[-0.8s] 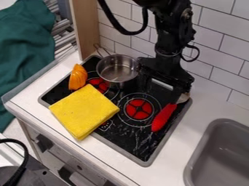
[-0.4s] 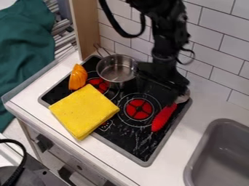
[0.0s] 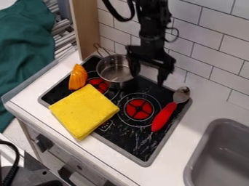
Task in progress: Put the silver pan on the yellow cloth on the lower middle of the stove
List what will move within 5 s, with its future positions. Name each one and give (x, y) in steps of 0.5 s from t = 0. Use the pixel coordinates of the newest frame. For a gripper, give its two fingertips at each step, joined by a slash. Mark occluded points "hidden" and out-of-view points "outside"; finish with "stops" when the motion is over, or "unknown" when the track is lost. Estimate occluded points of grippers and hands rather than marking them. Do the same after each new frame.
silver pan: (118, 71) (118, 71) (118, 71) (118, 71) (122, 72) (122, 73) (94, 83) (81, 105) (84, 99) (85, 99) (86, 99)
black robot gripper: (134, 77)/(160, 85) (122, 70)/(146, 78) (120, 77)/(140, 83) (126, 82)/(139, 86) (136, 82)/(145, 86) (140, 82)/(147, 85) (117, 94)/(124, 96) (103, 112)/(110, 114) (103, 106)/(110, 109) (103, 99)/(125, 101) (102, 94)/(133, 97)

